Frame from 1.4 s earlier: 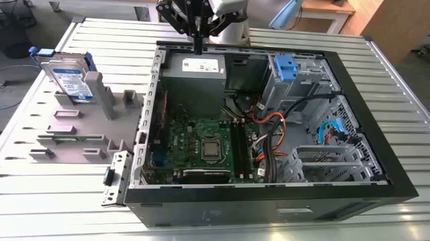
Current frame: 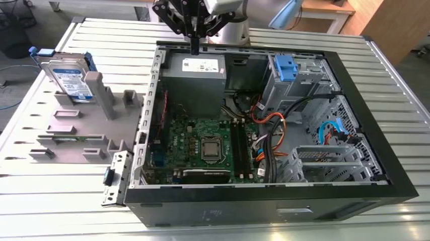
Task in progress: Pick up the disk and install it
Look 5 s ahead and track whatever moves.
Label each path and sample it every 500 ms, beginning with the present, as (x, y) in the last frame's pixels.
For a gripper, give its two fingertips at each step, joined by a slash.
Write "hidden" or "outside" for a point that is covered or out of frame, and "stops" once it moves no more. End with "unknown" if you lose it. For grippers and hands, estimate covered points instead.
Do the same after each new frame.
robot gripper: (193, 54)/(197, 54) (190, 54)/(194, 54) (188, 54)/(192, 54) (186, 54)/(190, 54) (185, 54)/(189, 54) (184, 54)/(188, 54) (183, 54)/(188, 54) (182, 54)/(186, 54) (180, 54)/(184, 54) (176, 54)/(180, 54) (170, 55)/(174, 55)

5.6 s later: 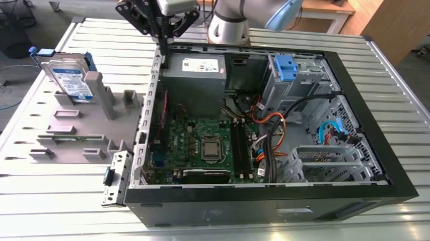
robot gripper: (163, 55)/(167, 55) (156, 55)/(160, 55) (152, 55)/(156, 55) (146, 55)/(150, 55) (139, 55)/(143, 55) (132, 55)/(136, 55) (125, 55)/(130, 55) (117, 55)/(121, 55) (109, 55)/(113, 55) (102, 55)/(107, 55) (97, 55)/(102, 55)

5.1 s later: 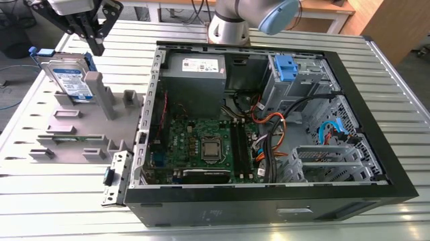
robot gripper: (96, 55)/(101, 55) (90, 55)/(94, 55) (83, 55)/(88, 55) (76, 55)/(80, 55) (69, 55)/(74, 55) (64, 55)/(69, 55) (58, 55)/(64, 55) (56, 55)/(61, 55) (54, 55)/(59, 55) (52, 55)/(57, 55) (50, 55)/(55, 55)

